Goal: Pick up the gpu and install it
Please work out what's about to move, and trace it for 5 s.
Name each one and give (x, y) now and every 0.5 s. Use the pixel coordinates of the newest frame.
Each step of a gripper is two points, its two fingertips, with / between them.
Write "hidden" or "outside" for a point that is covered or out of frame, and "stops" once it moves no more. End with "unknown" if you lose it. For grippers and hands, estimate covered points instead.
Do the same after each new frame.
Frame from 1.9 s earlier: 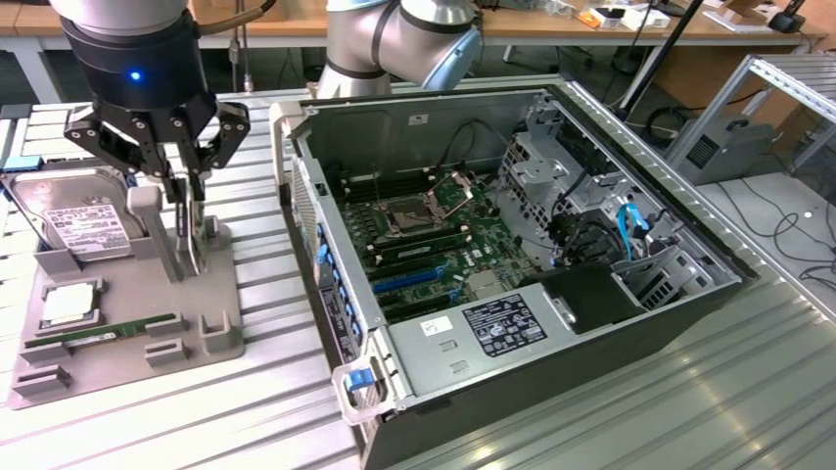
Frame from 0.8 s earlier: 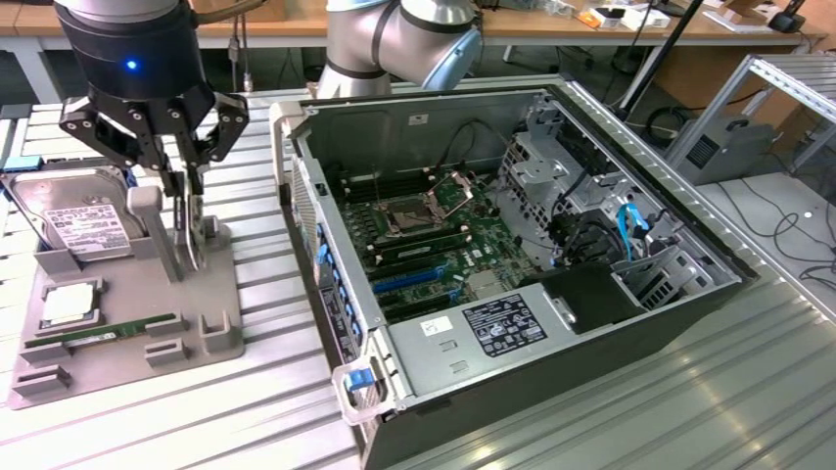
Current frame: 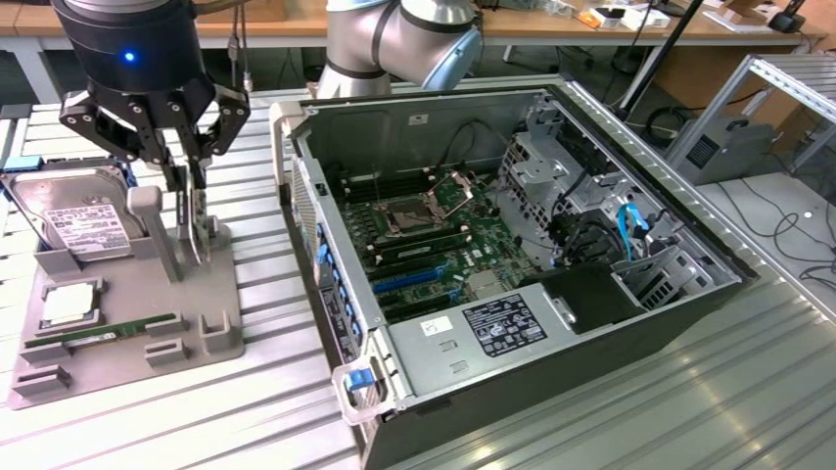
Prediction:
graphics card: (193, 210) (192, 207) (191, 203) (190, 200) (190, 197) (188, 193) stops
gripper: (197, 180)/(177, 181) (196, 175)/(176, 177) (195, 171)/(174, 173) (194, 168)/(173, 170) (193, 164)/(172, 166) (191, 159)/(170, 160) (190, 155)/(169, 156) (190, 151)/(168, 153) (189, 151)/(168, 153) (190, 157)/(169, 158) (190, 158)/(169, 160)

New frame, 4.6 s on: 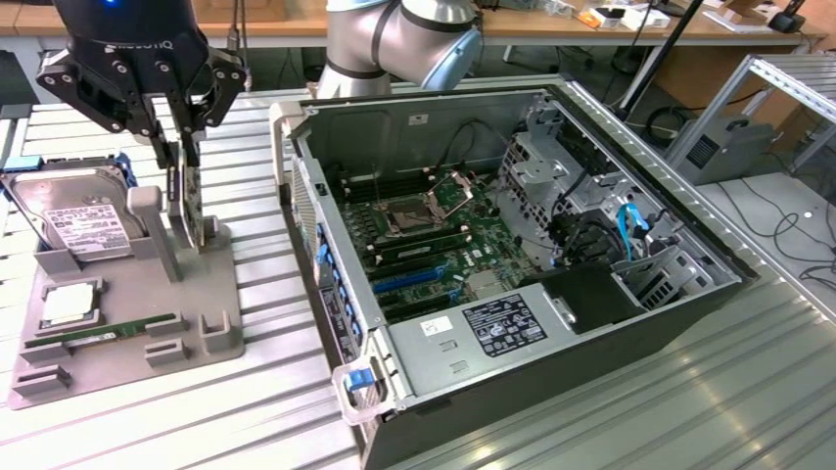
graphics card: (186, 189) (185, 187) (183, 184) (182, 179) (180, 174) (178, 169) (177, 166) (176, 162) (175, 157) (176, 154) (176, 151)
gripper: (190, 158)/(169, 159) (190, 157)/(168, 159) (188, 150)/(166, 152) (187, 145)/(165, 147) (186, 142)/(163, 143) (184, 136)/(161, 137) (183, 131)/(160, 132) (182, 127)/(159, 129) (181, 122)/(157, 124) (178, 114)/(155, 115) (177, 110)/(153, 111)

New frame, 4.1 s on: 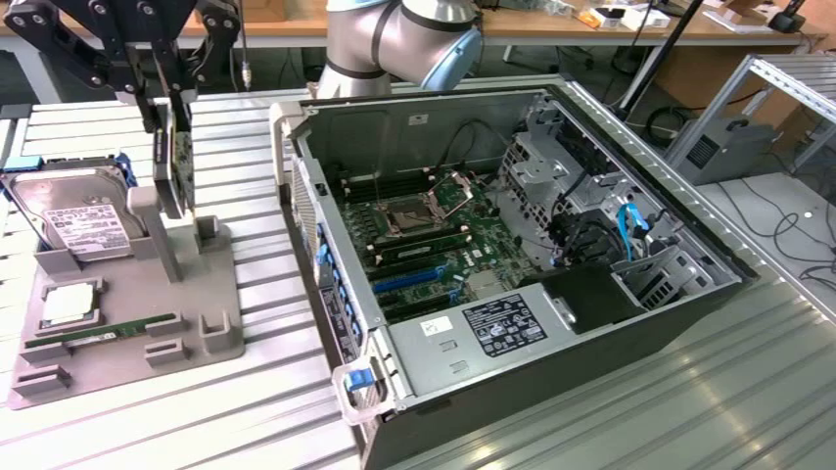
graphics card: (175, 157) (176, 153) (176, 150) (177, 147) (178, 144) (188, 143) (199, 142) (210, 141) (219, 140) (227, 138) (234, 138)
gripper: (180, 121)/(157, 123) (178, 113)/(154, 114) (177, 110)/(153, 111) (178, 110)/(154, 111) (186, 110)/(162, 111) (198, 109)/(175, 110) (209, 108)/(186, 109) (219, 108)/(196, 108) (228, 107)/(206, 108) (235, 106)/(213, 107) (243, 106)/(221, 107)

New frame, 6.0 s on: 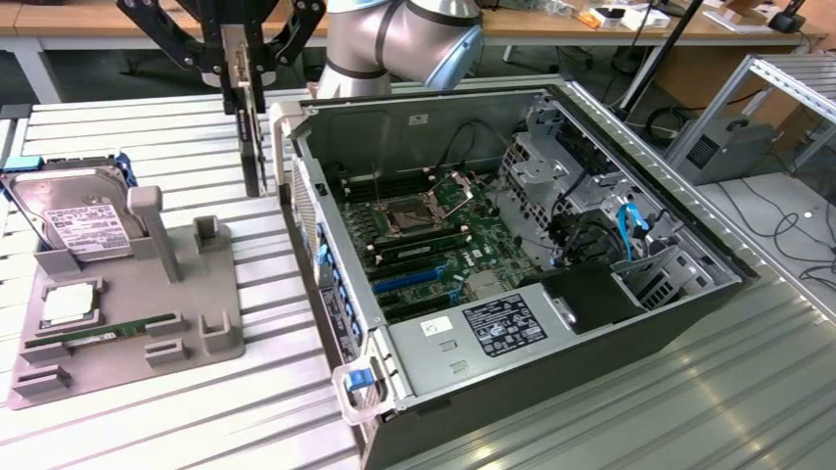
graphics card: (251, 136) (260, 135) (270, 134) (280, 133) (290, 132) (301, 131) (313, 129) (327, 128) (339, 127) (348, 126) (358, 125)
gripper: (258, 105)/(237, 106) (268, 104)/(246, 105) (275, 104)/(254, 105) (287, 103)/(267, 104) (296, 102)/(275, 103) (307, 102)/(287, 102) (317, 101)/(297, 102) (330, 100)/(311, 101) (341, 100)/(322, 100) (350, 99)/(331, 100) (362, 98)/(344, 99)

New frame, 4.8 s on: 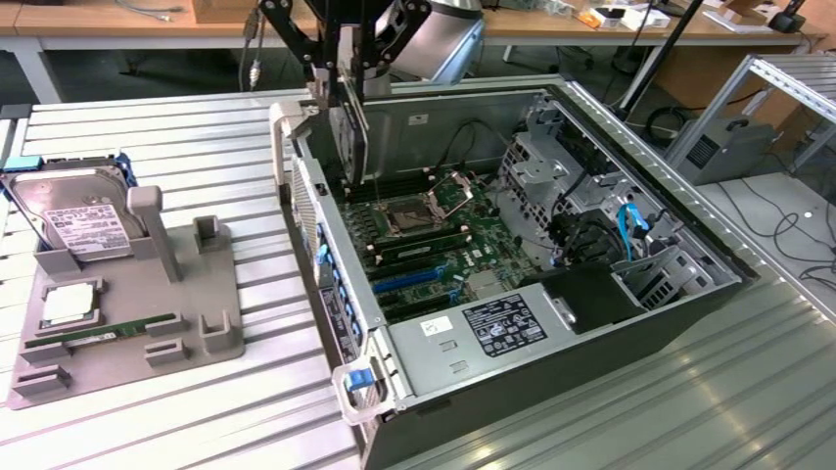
graphics card: (354, 125) (365, 124) (375, 123) (383, 122) (391, 121) (397, 120) (405, 119) (413, 119) (422, 117) (431, 116) (436, 115)
gripper: (357, 98)/(339, 99) (368, 98)/(350, 98) (375, 97)/(357, 98) (382, 97)/(364, 98) (390, 96)/(372, 97) (397, 96)/(380, 97) (403, 96)/(386, 96) (412, 95)/(395, 96) (420, 94)/(404, 95) (430, 94)/(414, 95) (436, 93)/(420, 94)

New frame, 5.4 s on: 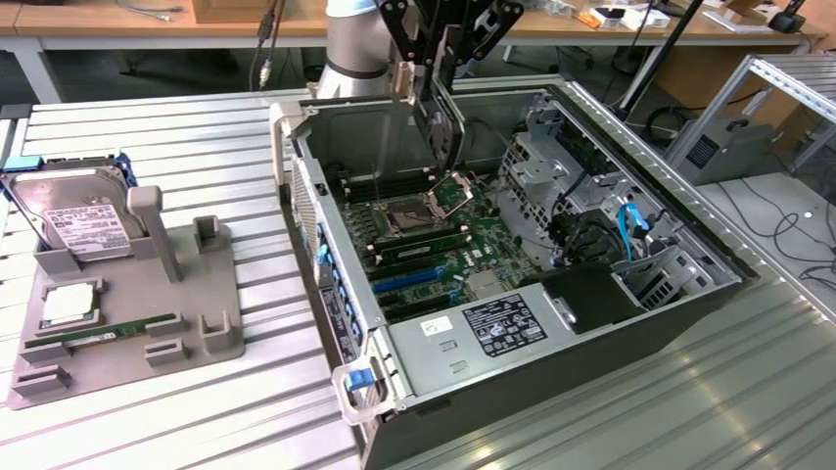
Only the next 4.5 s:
graphics card: (440, 115) (443, 115) (447, 114) (452, 113) (457, 112) (463, 112) (468, 112) (473, 111) (477, 111) (481, 111)
gripper: (440, 93)/(424, 94) (443, 93)/(427, 94) (446, 93)/(430, 94) (452, 93)/(437, 93) (459, 92)/(444, 93) (464, 92)/(449, 93) (470, 92)/(454, 92) (475, 92)/(460, 93) stops

